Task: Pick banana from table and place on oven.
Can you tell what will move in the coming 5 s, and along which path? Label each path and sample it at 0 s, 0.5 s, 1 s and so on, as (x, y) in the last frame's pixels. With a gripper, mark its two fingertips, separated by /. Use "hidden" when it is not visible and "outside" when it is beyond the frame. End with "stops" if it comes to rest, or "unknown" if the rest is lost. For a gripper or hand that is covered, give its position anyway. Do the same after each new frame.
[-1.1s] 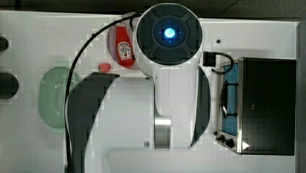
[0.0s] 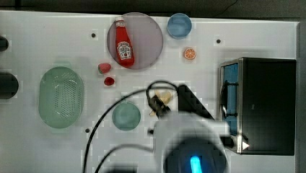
peeled yellow banana: (160, 102) (160, 102) (160, 102) hidden hidden hidden hidden (223, 99) (262, 103) hidden hidden
gripper: (180, 131)/(160, 106) (170, 120)/(156, 103) (168, 108)/(155, 93) (165, 114)/(155, 102) (161, 106)/(156, 101) (165, 99)/(159, 92) (174, 100)/(167, 91) (220, 110)/(213, 98) (259, 117)/(252, 108) (274, 111)/(266, 102) (276, 111)/(260, 97)

